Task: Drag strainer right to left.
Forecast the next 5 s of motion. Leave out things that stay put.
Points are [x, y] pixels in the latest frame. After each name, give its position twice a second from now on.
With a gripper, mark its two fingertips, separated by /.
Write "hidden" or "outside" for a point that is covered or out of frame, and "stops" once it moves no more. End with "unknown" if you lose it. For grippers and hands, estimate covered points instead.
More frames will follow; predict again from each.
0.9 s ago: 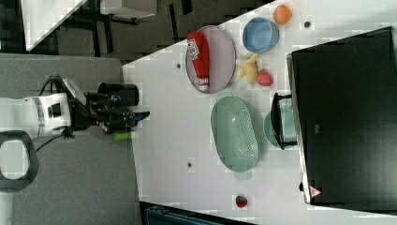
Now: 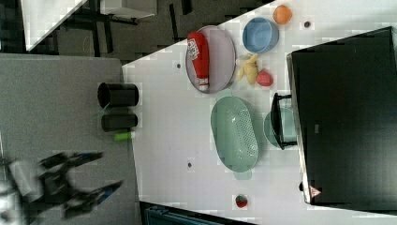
green oval strainer: [234, 134] [234, 134] [234, 134] [234, 134] [228, 137] [219, 139] [205, 140] [191, 141] [181, 143] [174, 144] [166, 143]
black robot gripper: [103, 154]/[123, 182] [159, 139]/[172, 165] [215, 123]/[221, 148] [231, 119]/[235, 144] [224, 124]/[227, 148] [216, 129]/[217, 152] [202, 130]/[203, 152] [188, 131]/[189, 152] [179, 133]/[180, 154] [173, 135]/[174, 155] [167, 132]/[168, 153]

